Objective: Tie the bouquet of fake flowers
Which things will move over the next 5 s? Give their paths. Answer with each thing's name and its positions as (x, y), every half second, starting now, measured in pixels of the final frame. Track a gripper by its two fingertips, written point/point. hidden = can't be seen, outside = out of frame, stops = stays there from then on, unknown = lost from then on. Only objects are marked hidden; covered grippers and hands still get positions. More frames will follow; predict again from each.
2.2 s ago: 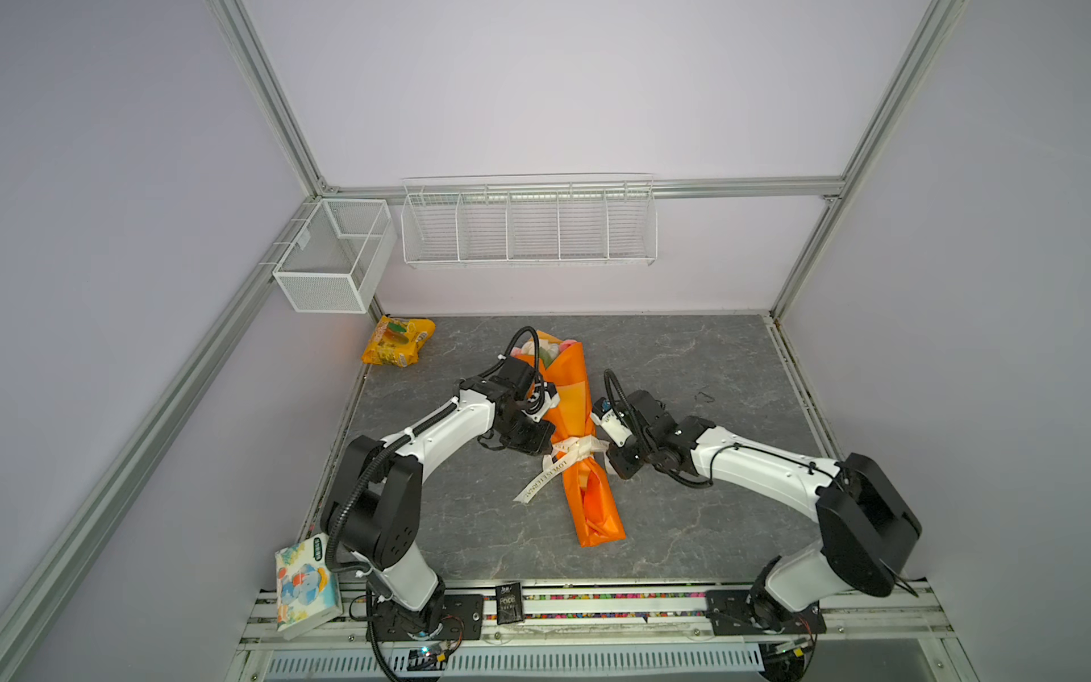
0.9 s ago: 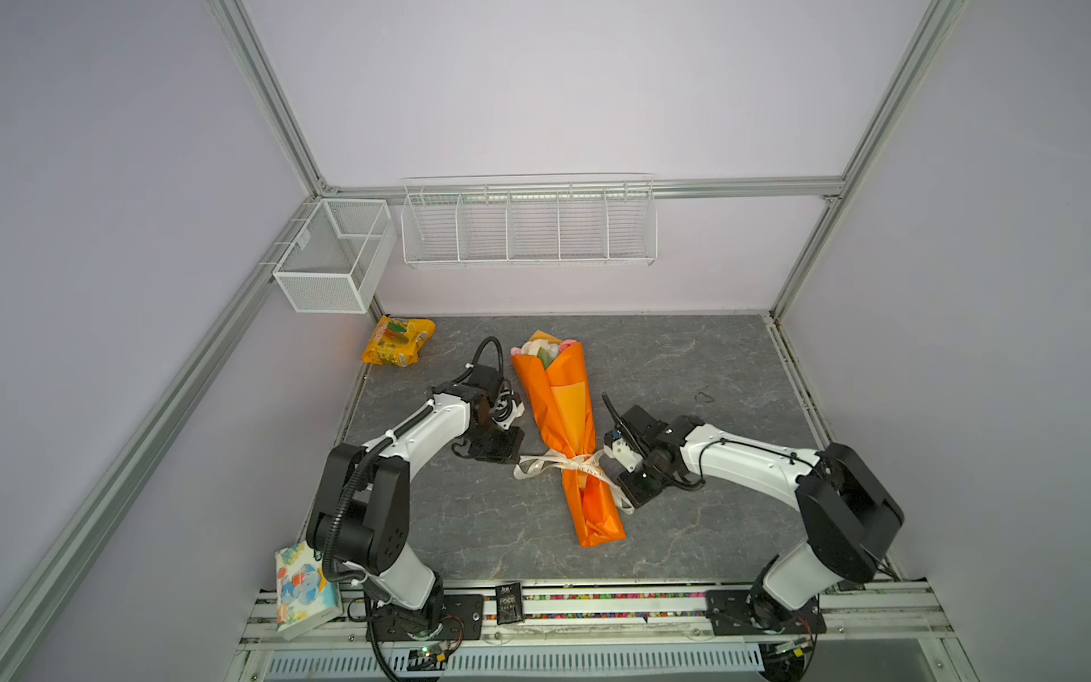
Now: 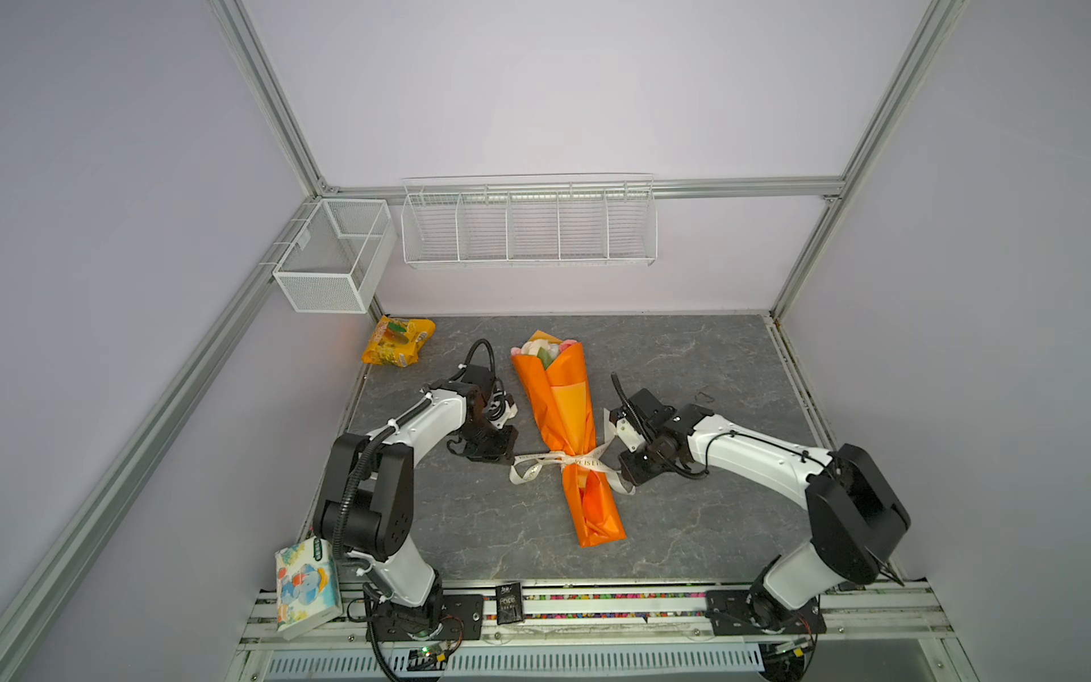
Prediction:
robot's left gripper: (513, 462)/(513, 462) (517, 458)/(518, 458) (517, 458)/(518, 458) (511, 462)/(511, 462) (505, 460)/(505, 460) (496, 460)/(497, 460) (489, 439)/(511, 438) (532, 465)/(550, 461) (550, 457)/(552, 456) (533, 454)/(552, 447) (547, 451)/(553, 448)
robot's right gripper: (624, 476)/(634, 471) (591, 458)/(602, 449) (590, 461)/(591, 460) (599, 461)/(600, 461) (599, 460)/(600, 459) (600, 462)/(600, 461) (596, 452)/(606, 445) (600, 452)/(612, 446) (575, 457)/(587, 452) stops

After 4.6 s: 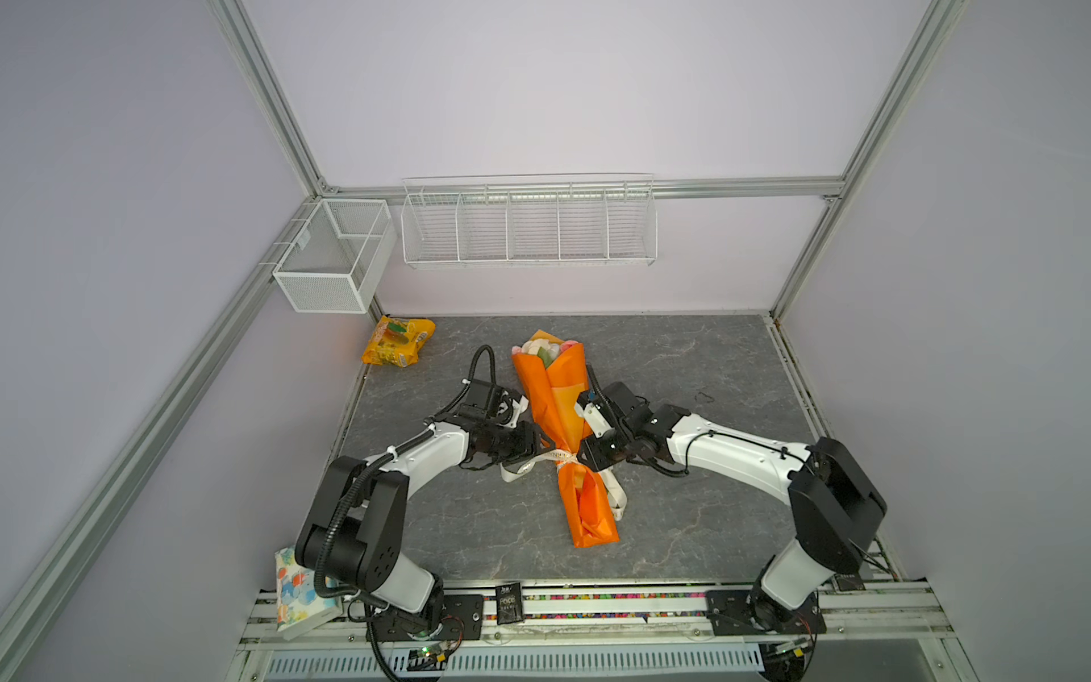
robot's left gripper: (535, 454)/(554, 447) (550, 450)/(552, 449) (546, 446)/(547, 446) (530, 451)/(530, 451) (529, 454)/(530, 454) (507, 457)/(508, 457) (476, 452)/(511, 440) (487, 417)/(519, 407) (522, 437)/(551, 422) (559, 423)/(584, 410) (502, 384)/(538, 377)
robot's right gripper: (578, 458)/(590, 453) (581, 460)/(593, 455) (583, 463)/(595, 458) (581, 460)/(594, 455) (554, 458)/(569, 457) (566, 463)/(580, 462) (565, 449)/(584, 446) (647, 392)/(672, 396) (572, 428)/(591, 432) (589, 418)/(604, 423) (673, 362)/(716, 365)

